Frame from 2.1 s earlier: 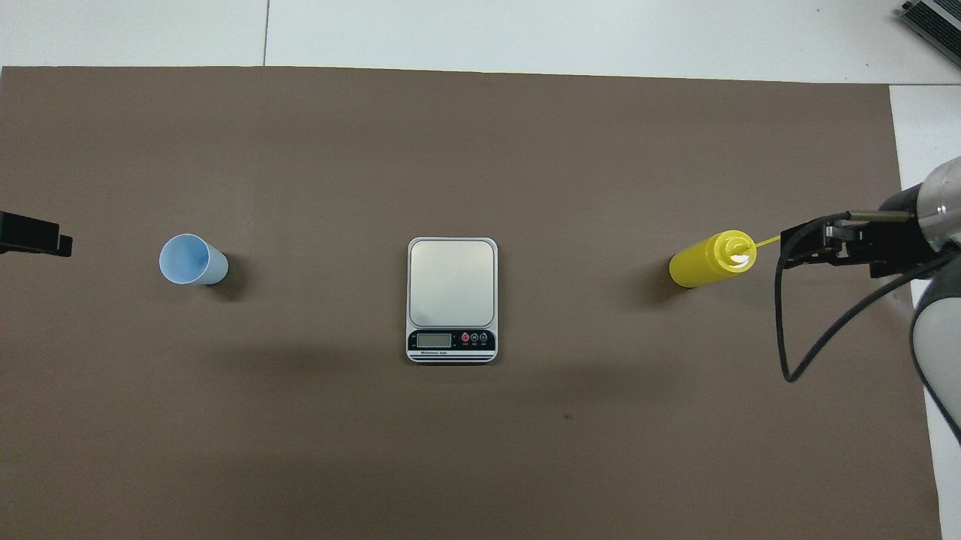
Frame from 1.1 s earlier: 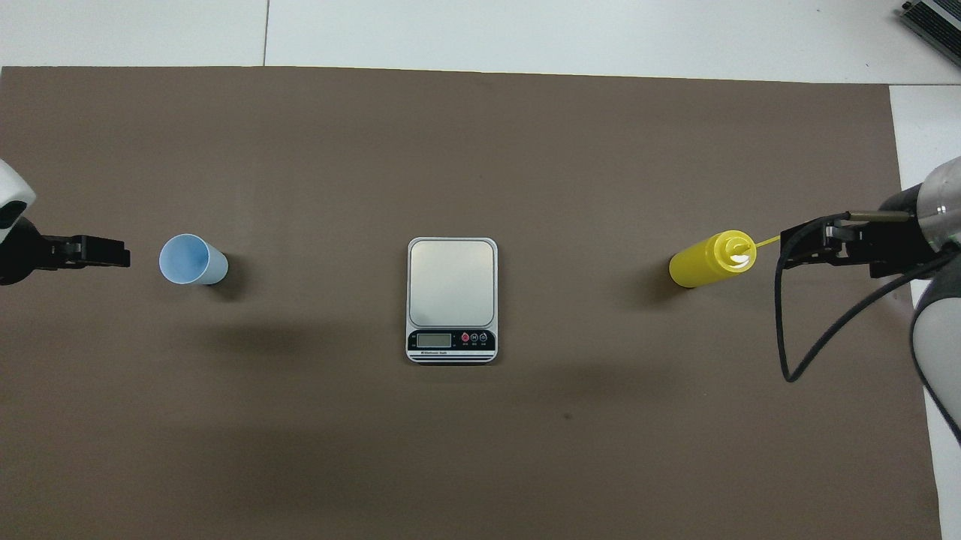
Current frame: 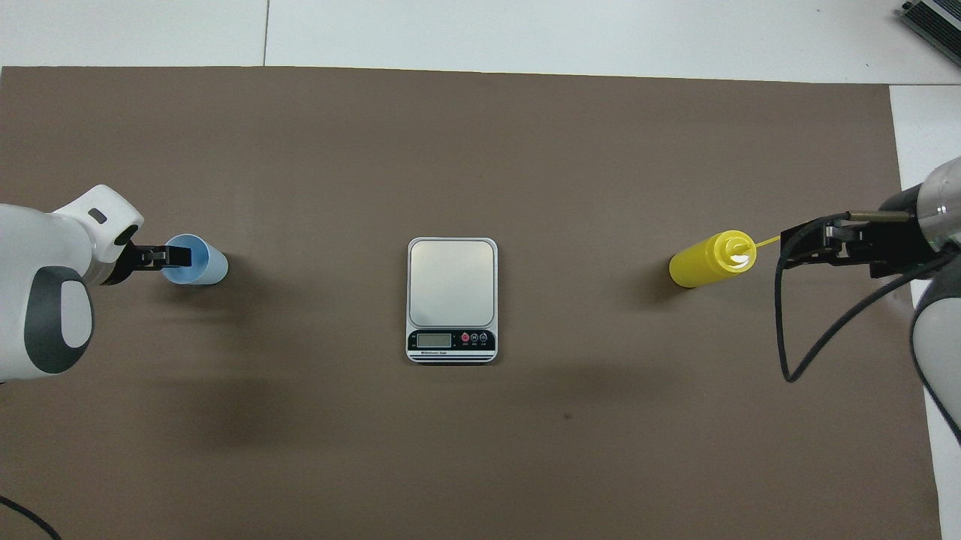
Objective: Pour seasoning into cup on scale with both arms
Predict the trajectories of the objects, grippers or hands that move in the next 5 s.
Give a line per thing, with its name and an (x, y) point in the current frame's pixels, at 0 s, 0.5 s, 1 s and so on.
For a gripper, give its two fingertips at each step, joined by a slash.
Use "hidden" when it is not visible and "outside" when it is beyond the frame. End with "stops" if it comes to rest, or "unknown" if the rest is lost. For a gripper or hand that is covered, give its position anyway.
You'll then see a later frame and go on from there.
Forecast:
blue plastic cup: (194, 261) (192, 259) (218, 252) (289, 231) (375, 241) (411, 247) (423, 253) (431, 260) stops
robot's left gripper: (181, 258)/(124, 261) (175, 262)/(156, 263) (195, 258)/(192, 259) (269, 234)/(266, 235) (357, 250)/(355, 251) (394, 260)/(392, 262) (404, 262)/(402, 263) (413, 267)/(410, 269) (423, 238)/(381, 262) (342, 207)/(287, 230) (149, 198)/(79, 210)
robot's right gripper: (873, 266)/(788, 258) (873, 266)/(788, 258) (873, 266)/(788, 258) (873, 266)/(788, 258) (873, 266)/(788, 258) (873, 266)/(788, 258) (874, 266)/(789, 258) (876, 266)/(792, 258) (888, 255)/(806, 250) (864, 246)/(798, 264) (840, 248)/(794, 279)

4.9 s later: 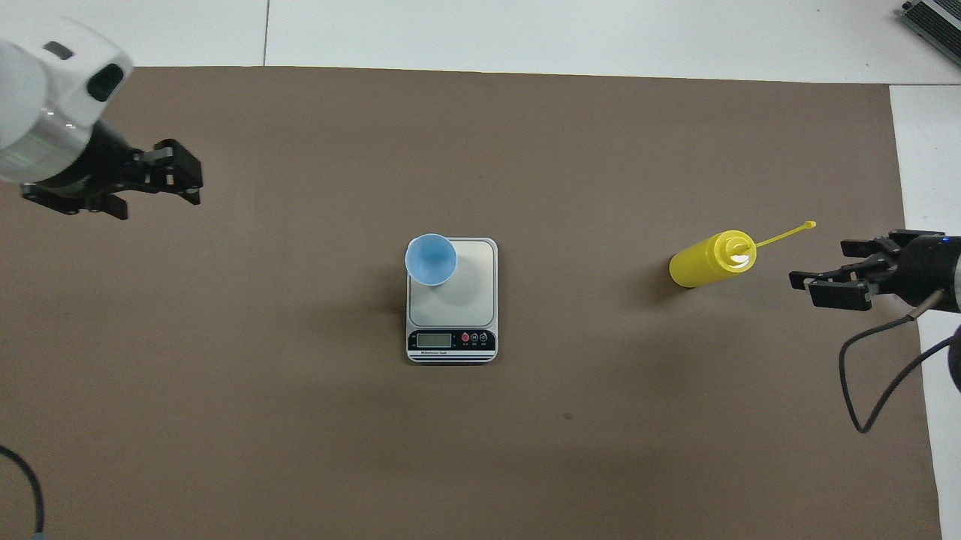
yellow squeeze bottle: (712, 260) (712, 260) (712, 260) (712, 260) (712, 259) (712, 258) (712, 247) (680, 213) (606, 185) (542, 193) (521, 207)
robot's left gripper: (182, 195)/(114, 209) (114, 239)/(45, 246) (108, 260)/(40, 267) (101, 266)/(32, 275) (94, 260)/(16, 266) (82, 256)/outside (81, 256)/outside (72, 260)/outside stops
robot's right gripper: (843, 247)/(795, 277) (808, 245)/(776, 284) (771, 237)/(745, 279) (728, 242)/(706, 282) (705, 241)/(684, 282) (702, 238)/(683, 276) (694, 235)/(681, 260) (665, 206)/(651, 231) (605, 185)/(588, 212) (559, 188)/(543, 218) (542, 194)/(531, 226)

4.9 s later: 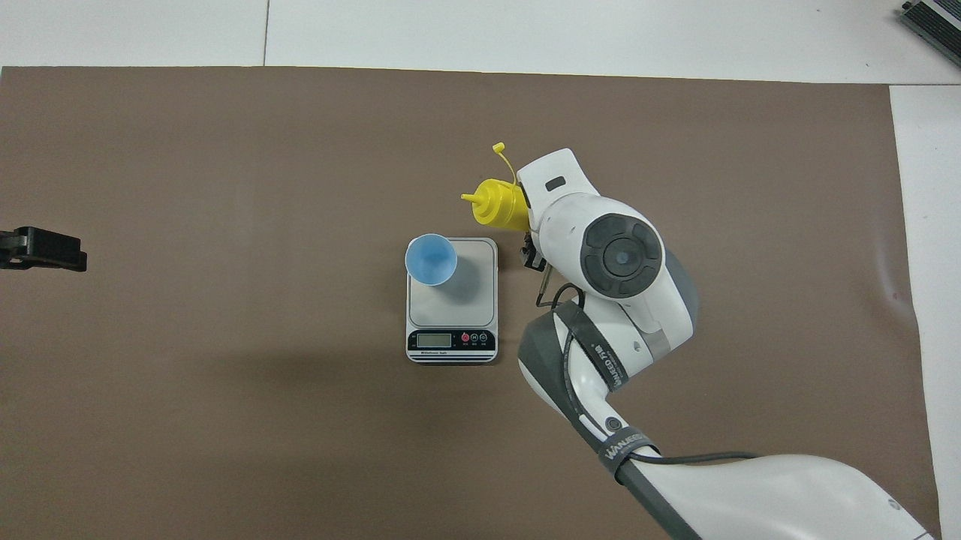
yellow squeeze bottle: (518, 207) (535, 207) (530, 208) (523, 208) (525, 208) (522, 217) (521, 226) (521, 226) (519, 226) (541, 221) (567, 224)
robot's right gripper: (544, 194)/(532, 225) (552, 183)/(548, 215) (543, 174)/(543, 208) (539, 175)/(543, 206) (542, 176)/(549, 203) (538, 186)/(548, 210) (533, 195)/(546, 218) (533, 195)/(546, 218) (534, 193)/(544, 217) (562, 182)/(560, 212) (590, 201)/(577, 231)

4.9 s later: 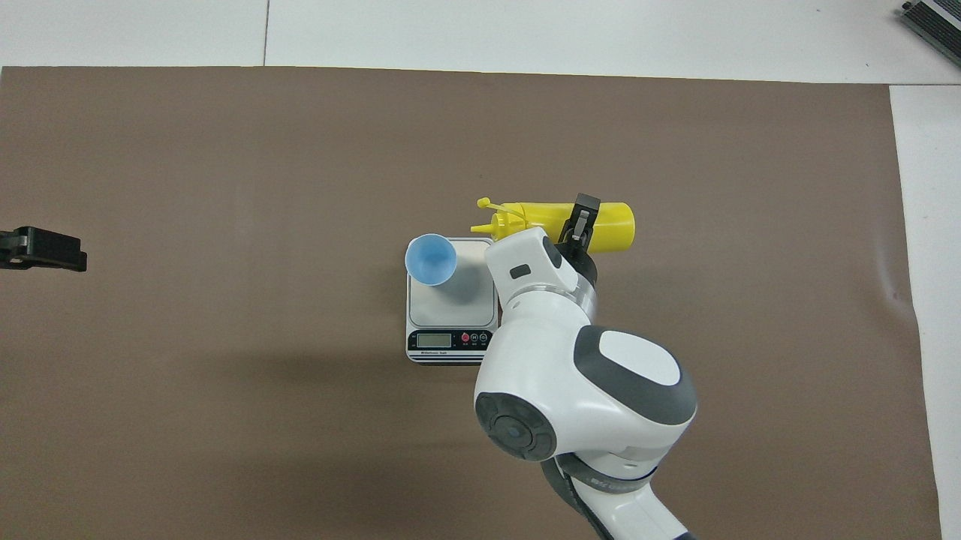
yellow squeeze bottle: (562, 226) (601, 211) (632, 195) (674, 195) (698, 216) (696, 234) (690, 248) stops
robot's right gripper: (586, 201)/(575, 231) (623, 191)/(605, 222) (649, 192)/(628, 221) (678, 194)/(659, 221) (689, 209)/(671, 232) (686, 229)/(667, 251) (684, 230)/(659, 260) (699, 233)/(667, 270) (711, 250)/(680, 284) (750, 258)/(719, 294) (778, 253)/(746, 292)

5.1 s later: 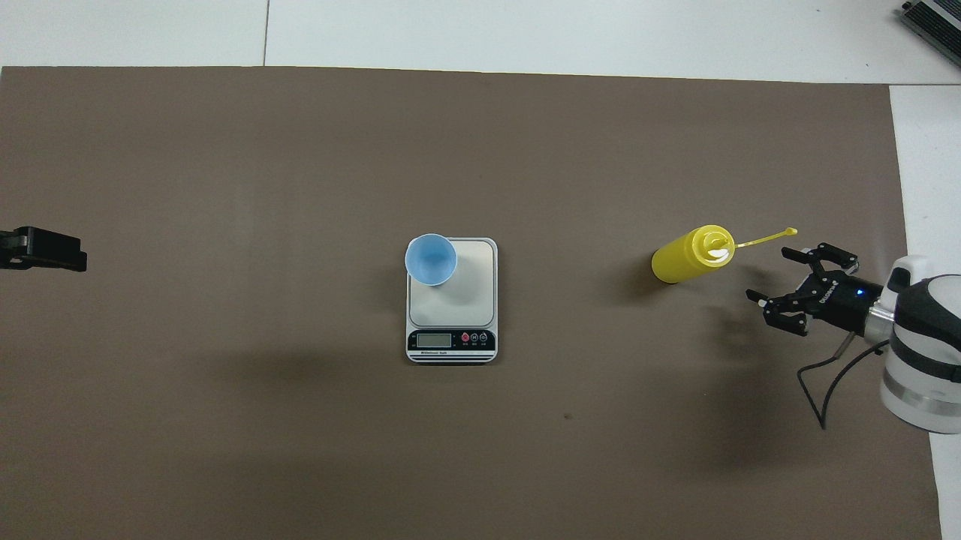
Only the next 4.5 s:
robot's right gripper: (783, 251)/(750, 290) (815, 228)/(779, 269) (855, 205)/(813, 242) (865, 196)/(809, 218) (833, 222)/(761, 226) (853, 243)/(775, 238) (889, 263)/(806, 256) (900, 244)/(814, 236) (889, 254)/(806, 247) (888, 255)/(804, 248)

